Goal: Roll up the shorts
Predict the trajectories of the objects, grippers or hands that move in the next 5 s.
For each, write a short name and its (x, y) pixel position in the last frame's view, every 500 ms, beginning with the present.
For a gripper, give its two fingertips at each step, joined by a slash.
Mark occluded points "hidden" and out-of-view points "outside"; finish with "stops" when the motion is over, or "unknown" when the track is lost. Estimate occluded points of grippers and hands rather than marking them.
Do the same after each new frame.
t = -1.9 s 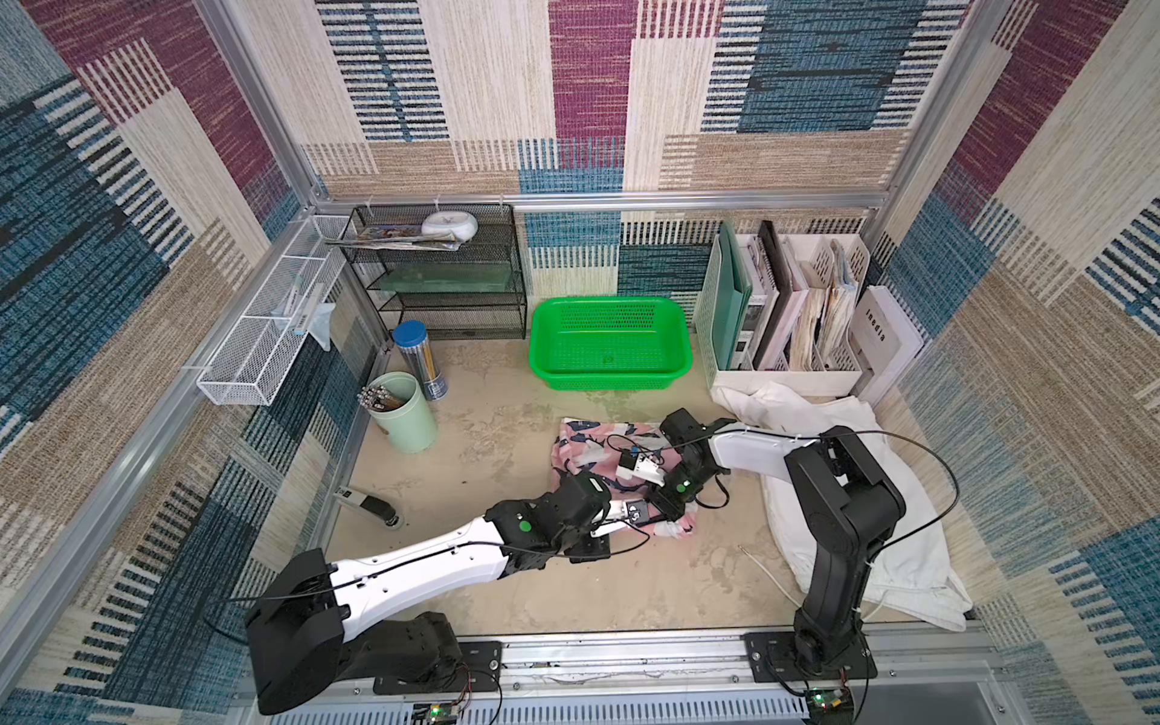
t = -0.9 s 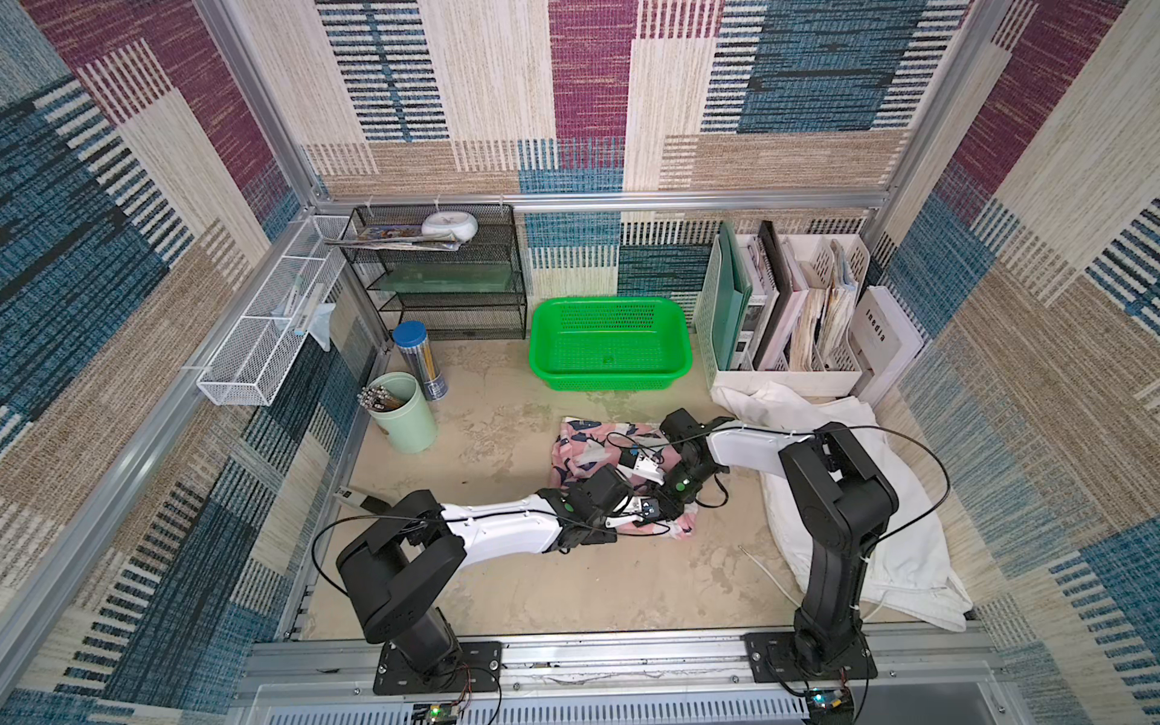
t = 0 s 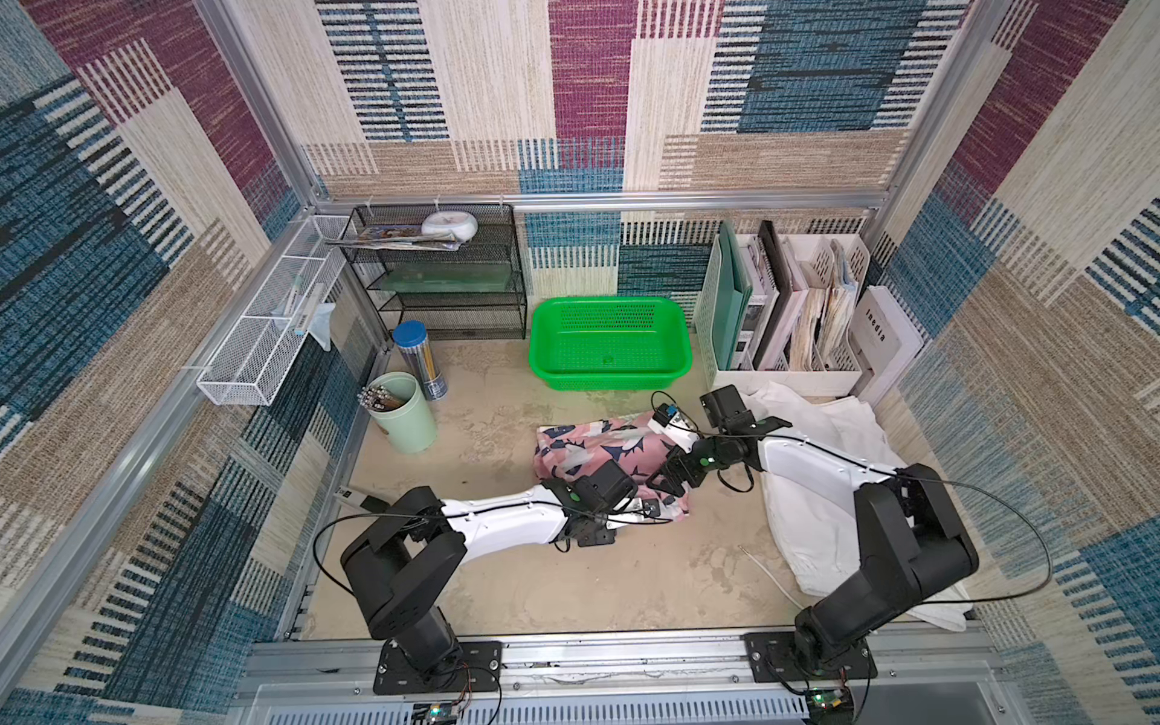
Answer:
pink patterned shorts: (613, 469) (620, 477) (620, 493) (615, 492) stops
robot's left gripper: (604, 511)/(605, 520) (608, 515)/(610, 524) (612, 529)/(615, 536) (609, 536)/(613, 540) (608, 537)/(612, 541) (607, 535)/(612, 540) (600, 527)/(611, 539) (569, 487)/(585, 508) (537, 435)/(561, 459) (564, 463)/(581, 497) (581, 497)/(587, 537)
robot's right gripper: (647, 484)/(668, 458) (674, 457)/(703, 430) (663, 482)/(683, 439) (653, 543)/(657, 494) (656, 548)/(655, 506) (648, 540)/(646, 509) (641, 523)/(640, 518) (644, 527)/(644, 521) (640, 527)/(640, 522) (632, 528)/(632, 524) (629, 526)/(630, 524)

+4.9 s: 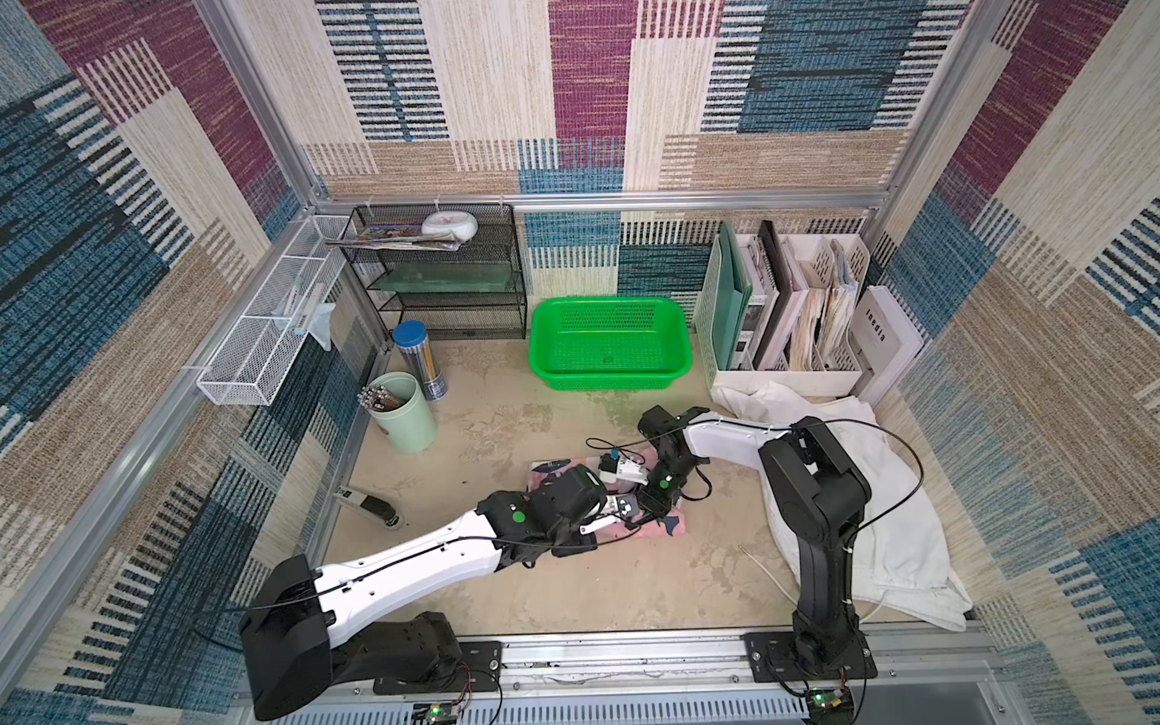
pink patterned shorts: (607, 497) (607, 497) (607, 497) (608, 498) (609, 500) (611, 502) (602, 507) (591, 509) stops
robot's left gripper: (580, 491)/(588, 529) (595, 494)/(598, 535) (597, 516)/(598, 524) (597, 514)/(598, 520) (591, 518)/(592, 525) (596, 522)/(597, 529) (595, 526)/(597, 531) (594, 530)/(597, 535) (594, 532)/(596, 536) (592, 532)/(595, 535) (588, 519)/(592, 526)
robot's right gripper: (628, 527)/(629, 524) (629, 527)/(629, 524) (629, 527)/(630, 524) (637, 512)/(649, 485) (652, 477)/(673, 447) (684, 442)/(719, 417) (667, 477)/(691, 433) (648, 537)/(655, 484) (640, 541)/(642, 493) (633, 532)/(635, 507) (631, 517)/(631, 513)

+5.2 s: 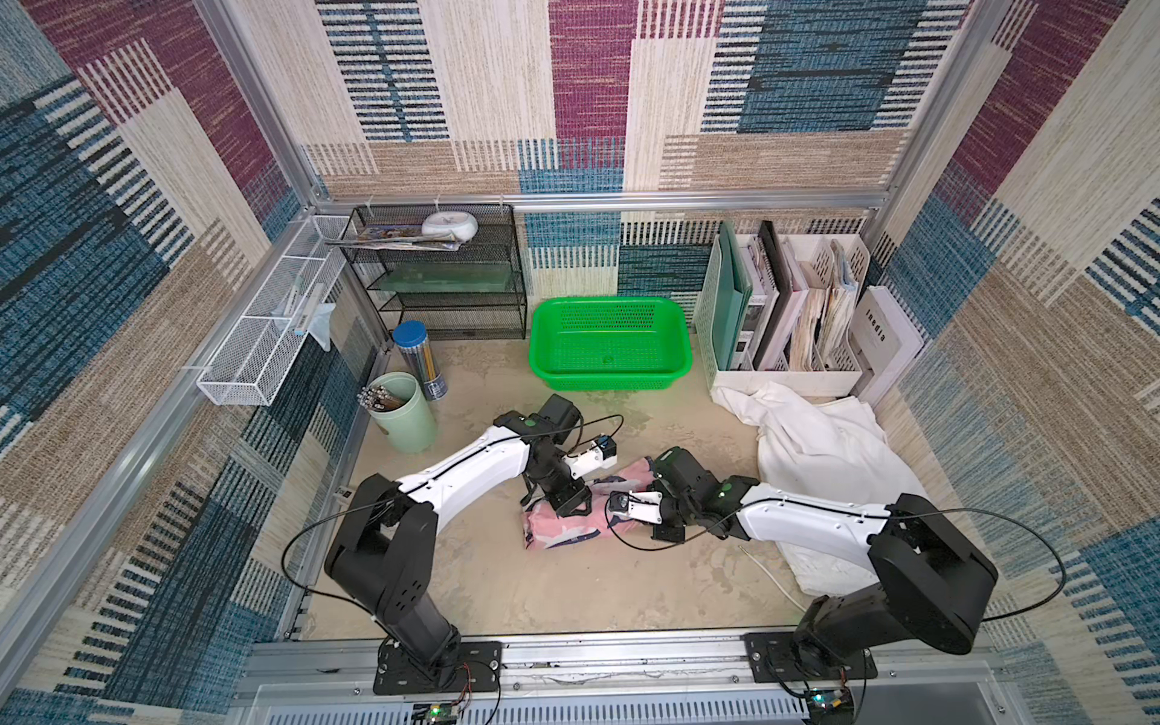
pink patterned shorts: (587, 507) (593, 506) (598, 504) (602, 502) (604, 498) (604, 493) (605, 491) (603, 492) (599, 494) (593, 493) (588, 491)
robot's left gripper: (577, 496)/(589, 514) (543, 461)/(562, 487) (558, 471)/(571, 505) (562, 476)/(568, 526) (563, 487)/(568, 509) (566, 504)/(567, 508) stops
robot's right gripper: (637, 518)/(638, 514) (636, 522)/(637, 519) (629, 517)/(629, 514) (632, 515)/(633, 513) (632, 513)/(633, 511) (633, 502)/(634, 498) (640, 483)/(658, 446) (666, 465)/(696, 427) (647, 534)/(659, 483) (640, 538)/(646, 491) (636, 521)/(642, 479)

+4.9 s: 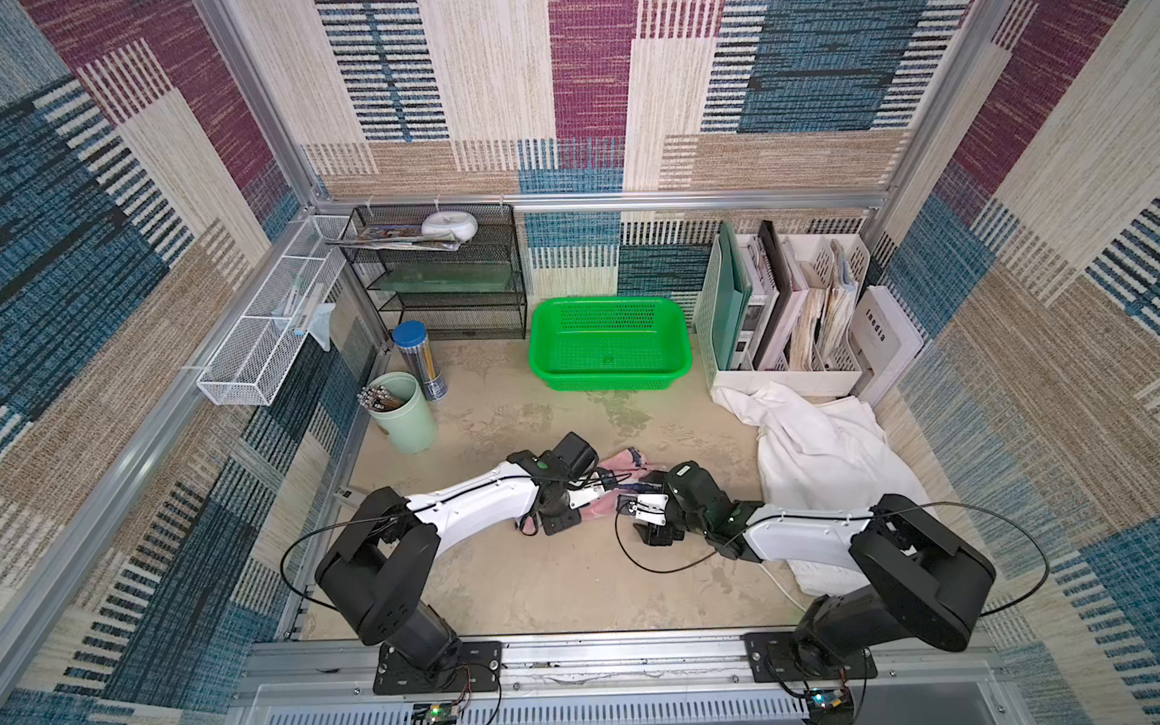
pink patterned shorts: (589, 491) (588, 485) (591, 473) (613, 378) (623, 331) (618, 352) (615, 361) stops
robot's left gripper: (562, 509)/(563, 512) (561, 508)/(562, 511) (564, 485)/(566, 489) (578, 376)/(580, 379) (585, 306)/(587, 309) (585, 348)/(589, 354) (584, 355)/(595, 375) (587, 334)/(607, 369) (604, 335)/(627, 370) (635, 409)/(644, 421) (649, 405)/(649, 406)
robot's right gripper: (637, 523)/(643, 480) (635, 507)/(637, 481) (637, 473)/(637, 470) (645, 372)/(646, 370) (649, 319)/(650, 316) (645, 340)/(645, 337) (638, 372)/(644, 340) (636, 363)/(645, 324) (637, 352)/(654, 313) (687, 387)/(723, 366) (721, 442)/(760, 444)

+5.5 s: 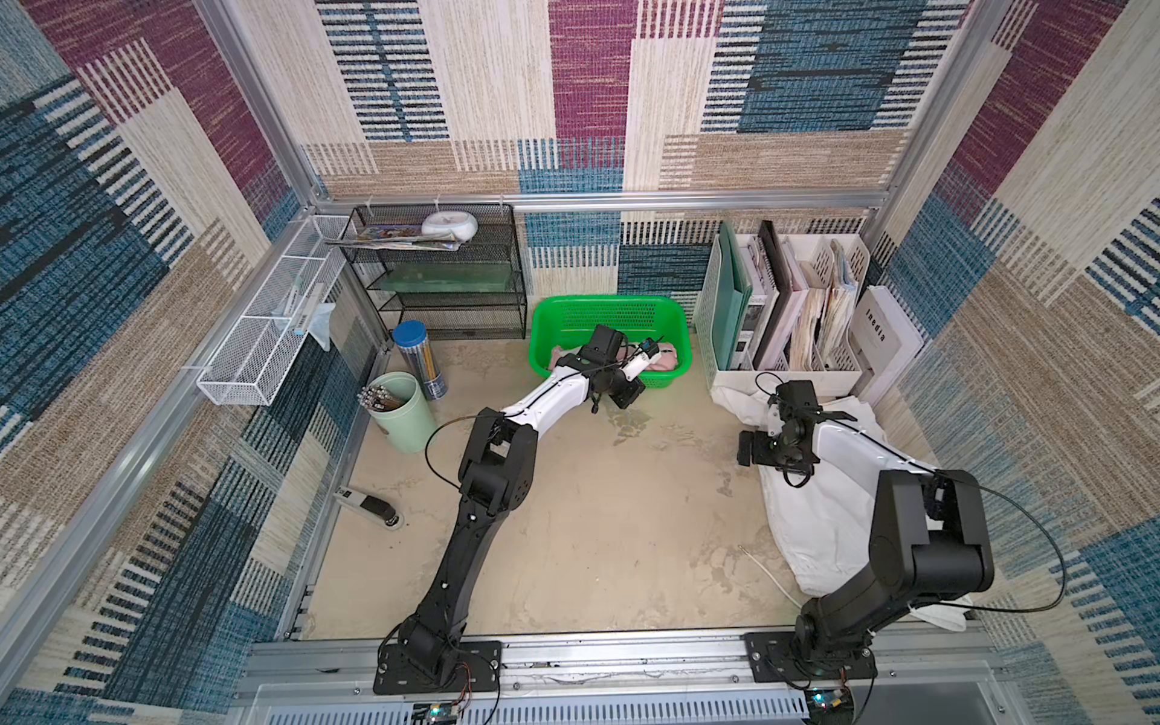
white drawstring shorts: (848, 507) (844, 507) (830, 506) (769, 497) (722, 498) (714, 498) (714, 498) (714, 498) (708, 491) (680, 483) (647, 487)
robot's left gripper: (642, 389)/(643, 390) (642, 387)/(643, 388) (630, 410)/(631, 411) (600, 419)/(601, 420) (561, 432)/(563, 432) (559, 430)/(574, 439) (577, 429)/(619, 455) (592, 444)/(633, 465) (581, 473)/(614, 484) (539, 478)/(566, 480) (493, 495)/(527, 493)
robot's right gripper: (740, 457)/(784, 464) (752, 469)/(771, 471) (737, 471)/(739, 471) (650, 489)/(651, 489) (587, 488)/(589, 487) (613, 453)/(650, 437) (704, 443)/(747, 446) (744, 461)/(789, 476) (749, 469)/(793, 486) (721, 460)/(762, 469) (672, 459)/(711, 464)

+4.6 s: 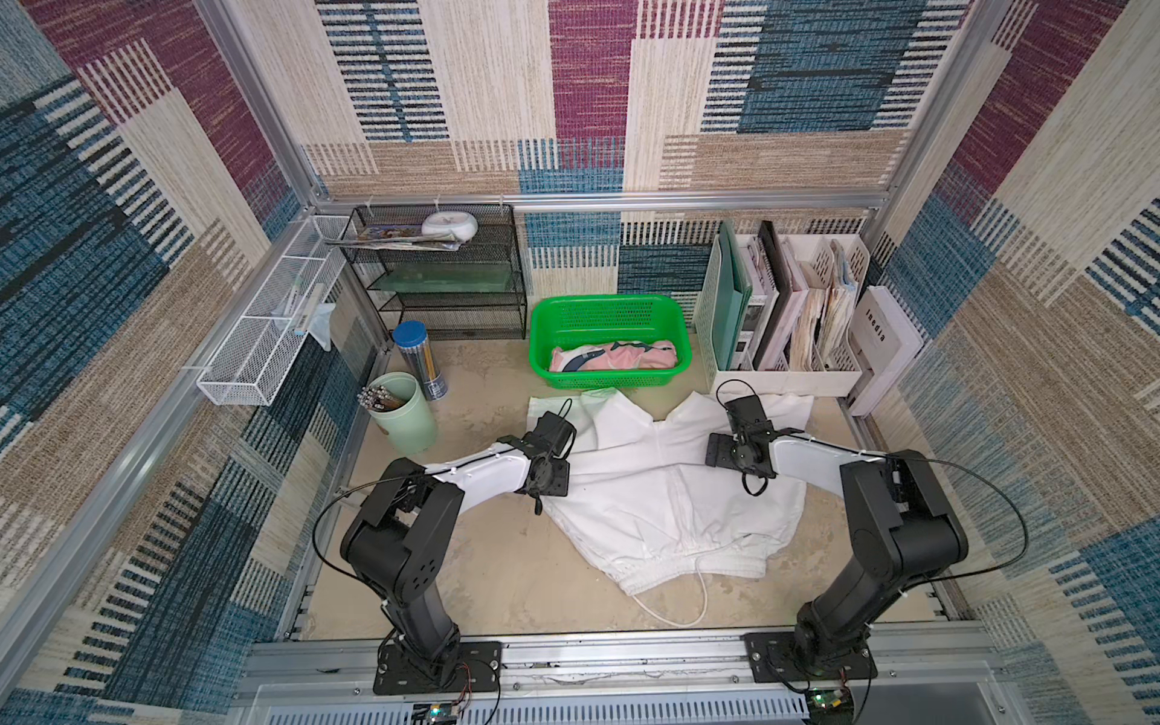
white drawstring shorts: (671, 484) (641, 488) (629, 489) (629, 489) (629, 489) (625, 497) stops
robot's left gripper: (531, 483)/(559, 485) (490, 491)/(524, 490) (500, 435)/(547, 438) (534, 492)/(564, 494) (529, 510)/(561, 510) (502, 506)/(535, 508) (502, 455)/(540, 458) (572, 444)/(619, 462) (653, 492)/(696, 525) (702, 533)/(739, 579) (712, 555)/(739, 595)
robot's right gripper: (713, 459)/(754, 467) (664, 458)/(703, 462) (670, 448)/(711, 454) (700, 474)/(738, 481) (685, 513)/(722, 520) (673, 529)/(711, 538) (675, 489)/(718, 496) (736, 441)/(780, 457) (756, 432)/(798, 449) (750, 434)/(791, 451) (747, 437)/(787, 454)

